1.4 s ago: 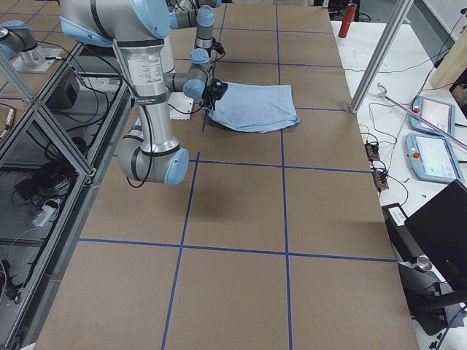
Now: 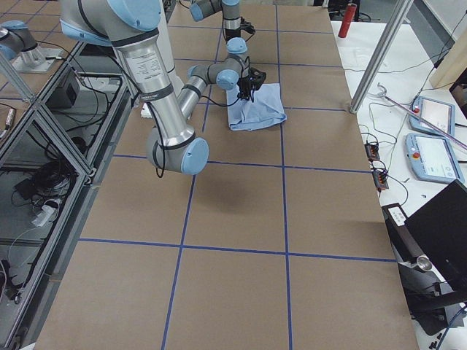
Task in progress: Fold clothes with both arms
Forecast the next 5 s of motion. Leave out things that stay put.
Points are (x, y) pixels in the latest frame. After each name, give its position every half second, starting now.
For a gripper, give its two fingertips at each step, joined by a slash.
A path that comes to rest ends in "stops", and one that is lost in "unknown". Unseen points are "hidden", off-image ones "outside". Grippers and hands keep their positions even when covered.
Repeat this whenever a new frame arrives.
light blue shirt: (255, 106) (260, 106) (264, 106) stops
robot's left gripper: (233, 64)/(234, 65) (259, 71)/(259, 71) (293, 69)/(297, 72) (298, 61)/(306, 66) (298, 55)/(305, 61) (298, 54)/(305, 60) (297, 54)/(304, 60) (297, 53)/(304, 59) (297, 53)/(303, 58) (298, 36)/(301, 41) (298, 9)/(297, 17)
robot's right gripper: (247, 100)/(247, 100) (269, 104)/(269, 104) (292, 111)/(289, 116) (302, 100)/(296, 113) (294, 102)/(288, 114) (282, 108)/(280, 118) (279, 114)/(279, 123) (282, 121)/(284, 129) (291, 126)/(294, 134) (311, 129)/(316, 142) (317, 174)/(326, 195)

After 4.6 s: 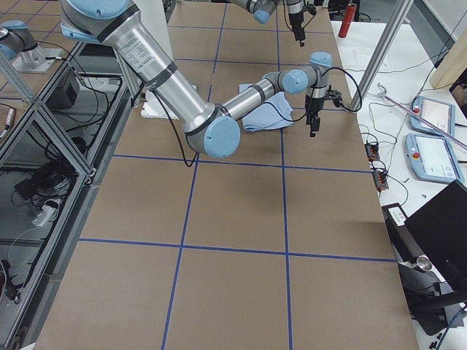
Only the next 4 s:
robot's left gripper: (299, 30)/(301, 37) (297, 5)/(295, 13) outside/(282, 4) outside/(279, 3) outside outside/(272, 0) stops
robot's right gripper: (315, 134)/(320, 148) (313, 182)/(321, 204) (285, 212)/(288, 238) (275, 219)/(279, 245) (273, 209)/(275, 234) (266, 211)/(267, 237) (262, 216)/(262, 242) (258, 226)/(258, 253) (260, 227)/(260, 253)

